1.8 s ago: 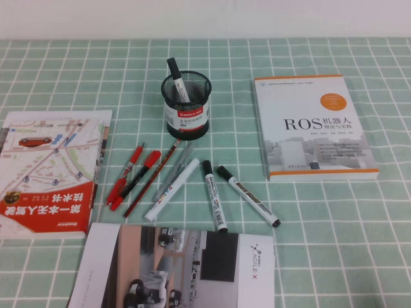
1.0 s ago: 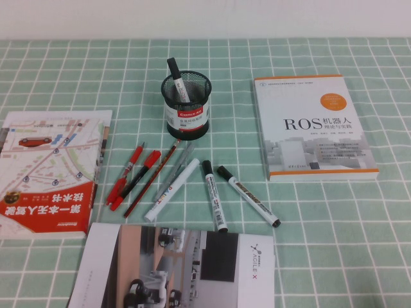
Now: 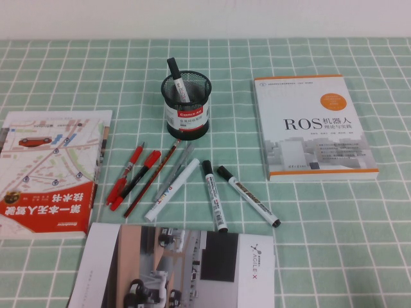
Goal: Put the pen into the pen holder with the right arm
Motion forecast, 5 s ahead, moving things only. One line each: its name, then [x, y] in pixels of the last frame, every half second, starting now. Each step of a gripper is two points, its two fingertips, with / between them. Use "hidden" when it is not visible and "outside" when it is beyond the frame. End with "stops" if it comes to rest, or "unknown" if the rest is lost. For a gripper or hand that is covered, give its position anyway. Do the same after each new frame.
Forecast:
white marker with black cap: [249, 196] [249, 196] [249, 196] [249, 196] [249, 196] [249, 196] [249, 196] [255, 193] [254, 149] [235, 50] [189, 31]
robot's right gripper: outside outside outside [392, 209]/[392, 209] [288, 179]/[288, 179] [247, 189]/[261, 179] [236, 198]/[248, 187] [242, 193]/[247, 189] [245, 147]/[251, 142] [227, 56]/[235, 53] [183, 30]/[190, 27]

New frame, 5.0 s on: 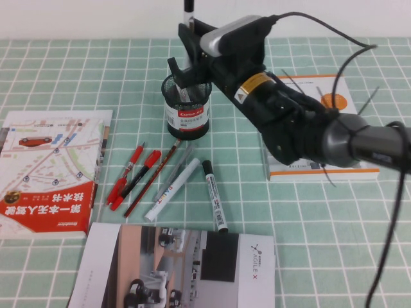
white marker with black cap: [189, 31] [181, 56] [184, 71] [177, 89] stops
robot's right gripper: [183, 30]/[190, 27] [176, 54]/[183, 51] [179, 69]/[186, 66] [177, 79]/[196, 72] [201, 47]/[203, 46] [356, 117]/[356, 117] outside outside outside outside outside

